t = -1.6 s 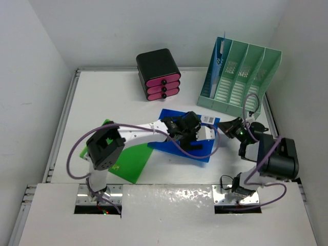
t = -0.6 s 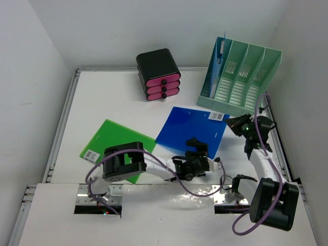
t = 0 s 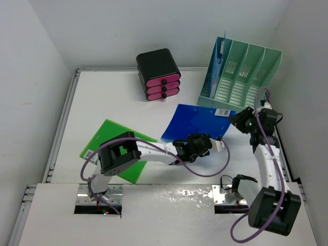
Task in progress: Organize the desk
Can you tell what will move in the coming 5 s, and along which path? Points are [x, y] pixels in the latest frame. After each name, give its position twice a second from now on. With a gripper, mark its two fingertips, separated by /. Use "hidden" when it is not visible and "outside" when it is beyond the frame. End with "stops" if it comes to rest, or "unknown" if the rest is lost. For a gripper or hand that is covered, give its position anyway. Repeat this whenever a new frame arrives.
dark blue folder: [198, 124] [192, 118] [185, 111] [180, 105] [183, 97] [185, 93] [188, 90] [199, 85] [224, 87] [243, 86] [245, 69]
robot's left gripper: [198, 134]/[198, 134] [202, 120]/[202, 121] [184, 108]/[184, 109] [173, 102]/[173, 103] [172, 91]/[172, 92] [177, 89]/[177, 90] [178, 88]/[179, 89] [160, 63]/[175, 79] [147, 62]/[164, 77] [146, 64]/[163, 79] [144, 65]/[161, 80]
robot's right gripper: [229, 118]/[232, 120] [247, 107]/[266, 113] [242, 110]/[266, 106] [219, 122]/[233, 107] [215, 115]/[226, 105] [210, 104]/[214, 94] [205, 100]/[205, 99] [211, 93]/[212, 92] [221, 103]/[222, 103] [253, 94]/[254, 94] [246, 73]/[247, 73]

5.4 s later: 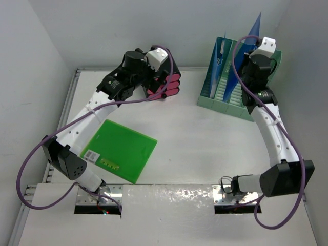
dark blue folder: [243, 59] [238, 56] [233, 69] [231, 69] [234, 70] [236, 71] stops
green folder: [119, 150] [119, 150] [119, 150] [119, 150] [119, 150] [119, 150] [119, 150] [119, 150] [117, 148] [121, 137] [131, 119]
robot's left gripper: [143, 66]/[160, 80] [141, 67]/[158, 81] [141, 73]/[157, 88] [140, 74]/[156, 89] [104, 81]/[123, 91] [102, 101]/[119, 111] [99, 99]/[117, 109] [101, 100]/[118, 110] [102, 101]/[119, 111] [106, 103]/[122, 114] [115, 110]/[120, 128]
robot's right gripper: [246, 61]/[247, 61] [239, 57]/[240, 58] [232, 75]/[233, 75] [227, 66]/[245, 70] [177, 109]/[191, 105] [144, 167]/[148, 155] [145, 179]/[142, 170] [137, 177]/[135, 173] [133, 174]/[132, 172] [131, 168]/[131, 168] [141, 131]/[142, 131]

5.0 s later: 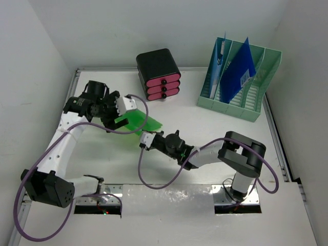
green folder: [131, 119] [131, 116] [131, 122] [140, 96] [143, 83] [143, 85] [154, 88] [165, 89] [206, 71] hidden hidden
robot's left gripper: [115, 109]/[120, 127] [126, 122]/[124, 142] [131, 128]/[131, 130] [134, 89]/[135, 90] [131, 79]/[133, 79] [131, 81]/[133, 81] [132, 81]/[141, 79] [124, 58]/[146, 63] [120, 59]/[142, 66] [125, 65]/[145, 72] [127, 68]/[147, 75]
robot's right gripper: [141, 131]/[142, 130] [142, 132]/[142, 131] [147, 127]/[147, 127] [164, 107]/[180, 101] [131, 118]/[148, 107] [135, 105]/[145, 98] [147, 97]/[148, 96] [169, 106]/[171, 105] [202, 99]/[204, 98] [267, 42]/[271, 41] [274, 15]/[277, 15]

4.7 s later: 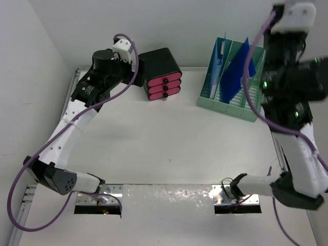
dark blue folder: [237, 72] [237, 72] [237, 72] [237, 72] [237, 72] [237, 71] [238, 69] [238, 69] [238, 68] [238, 67] [239, 65]
green folder: hidden hidden [274, 38] [268, 48] [260, 61] [257, 66] [254, 67] [254, 68] [253, 67] [253, 64] [253, 60]
mint green file rack: [239, 78] [239, 78] [239, 78] [239, 78] [239, 78] [240, 78] [240, 76] [240, 76] [240, 75] [241, 73] [241, 71]
robot's left gripper: [127, 66]/[147, 73] [128, 71]/[147, 78] [131, 73]/[150, 80] [133, 75]/[151, 82] [135, 77]/[153, 84] [135, 78]/[153, 85] [135, 77]/[153, 86] stops
robot's right gripper: [286, 9]/[291, 9] [271, 33]/[274, 33] [273, 50]/[275, 50] [260, 71]/[262, 71] [252, 76]/[254, 76] [247, 83]/[249, 84] [242, 83]/[246, 83] [246, 69]/[260, 70] [259, 55]/[261, 56] [260, 53]/[261, 53] [261, 51]/[261, 51]

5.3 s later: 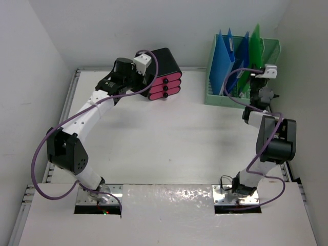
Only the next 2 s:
dark blue folder: [238, 66] [241, 74] stops
green folder: [253, 62] [250, 74] stops
mint green file rack: [241, 71] [242, 80] stops
light blue folder: [222, 64] [222, 70] stops
robot's left gripper: [134, 79]/[151, 88] [135, 80]/[151, 89] [135, 81]/[151, 90] [126, 85]/[144, 95] [101, 113]/[119, 118]
robot's right gripper: [255, 64]/[255, 64] [253, 76]/[254, 77] [265, 66]/[283, 72] [252, 109]/[272, 117] [234, 139]/[250, 148]

